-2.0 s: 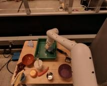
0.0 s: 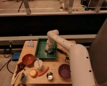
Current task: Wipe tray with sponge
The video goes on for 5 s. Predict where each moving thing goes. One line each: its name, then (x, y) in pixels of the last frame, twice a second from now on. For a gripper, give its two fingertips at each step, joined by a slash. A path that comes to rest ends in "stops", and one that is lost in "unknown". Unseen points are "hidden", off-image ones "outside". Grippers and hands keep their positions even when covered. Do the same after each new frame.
blue-gray sponge: (50, 51) (50, 51) (50, 50) (49, 50) (49, 50) (47, 50) (48, 53) (50, 53) (49, 53) (44, 52) (44, 50)
robot's right gripper: (48, 49)/(48, 49) (48, 49)/(48, 49) (48, 49)/(48, 49) (48, 49)/(48, 49) (48, 48)/(48, 48) (45, 49)/(45, 48) (46, 51)/(47, 51) (49, 51)/(49, 51) (47, 52)/(47, 51) (42, 51)/(43, 51) (41, 49)/(42, 48)

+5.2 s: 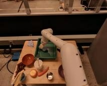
blue-gray sponge: (44, 49) (48, 49) (52, 50) (51, 53) (47, 54) (45, 52) (46, 50) (49, 50) (49, 52) (48, 54) (45, 54)
robot's right gripper: (42, 47)/(42, 47) (47, 47)/(47, 47) (51, 49)/(51, 48) (50, 51)/(50, 51) (45, 53)/(45, 52) (42, 51)/(42, 50) (43, 49)/(44, 49) (48, 48)/(48, 48) (49, 51)/(50, 50) (48, 53)/(48, 53) (42, 54)/(42, 53)

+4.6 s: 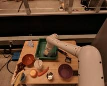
blue-gray sponge: (48, 54) (45, 54) (44, 51) (46, 50) (50, 49) (51, 52) (51, 54) (49, 54) (46, 52) (43, 51) (45, 50)
robot's right gripper: (46, 53)/(47, 53) (42, 54)/(42, 53) (41, 50)/(42, 50) (44, 48)/(44, 48) (49, 48)/(49, 47) (50, 50)/(50, 49) (50, 53)/(50, 53) (44, 54)/(45, 54) (41, 54)/(41, 53) (40, 51)/(41, 50) (41, 48)/(41, 47)

